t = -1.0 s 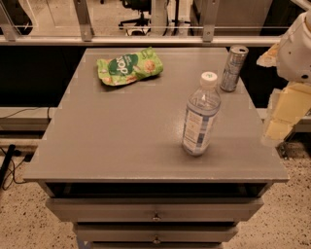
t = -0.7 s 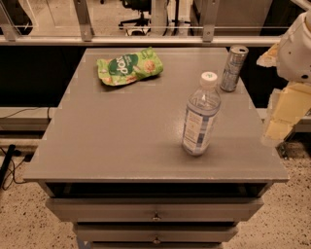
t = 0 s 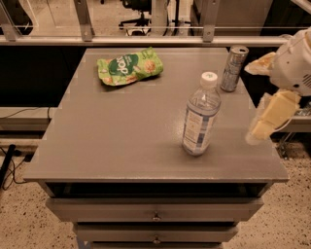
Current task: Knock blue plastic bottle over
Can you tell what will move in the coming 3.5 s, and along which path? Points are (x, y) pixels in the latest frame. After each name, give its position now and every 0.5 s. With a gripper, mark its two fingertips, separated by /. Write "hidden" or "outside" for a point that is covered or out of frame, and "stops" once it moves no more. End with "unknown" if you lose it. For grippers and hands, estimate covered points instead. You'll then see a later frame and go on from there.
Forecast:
clear plastic bottle with blue label: (200, 117) (200, 117) (200, 117) (185, 104) (167, 83) (166, 91) (166, 100) (166, 105)
robot gripper: (251, 141)/(245, 69) (229, 141)/(225, 74) (208, 135)/(208, 70) (183, 119)/(191, 63) (156, 106)/(174, 60) (178, 107)/(195, 63) (199, 108)/(216, 66) (214, 109)/(230, 68)

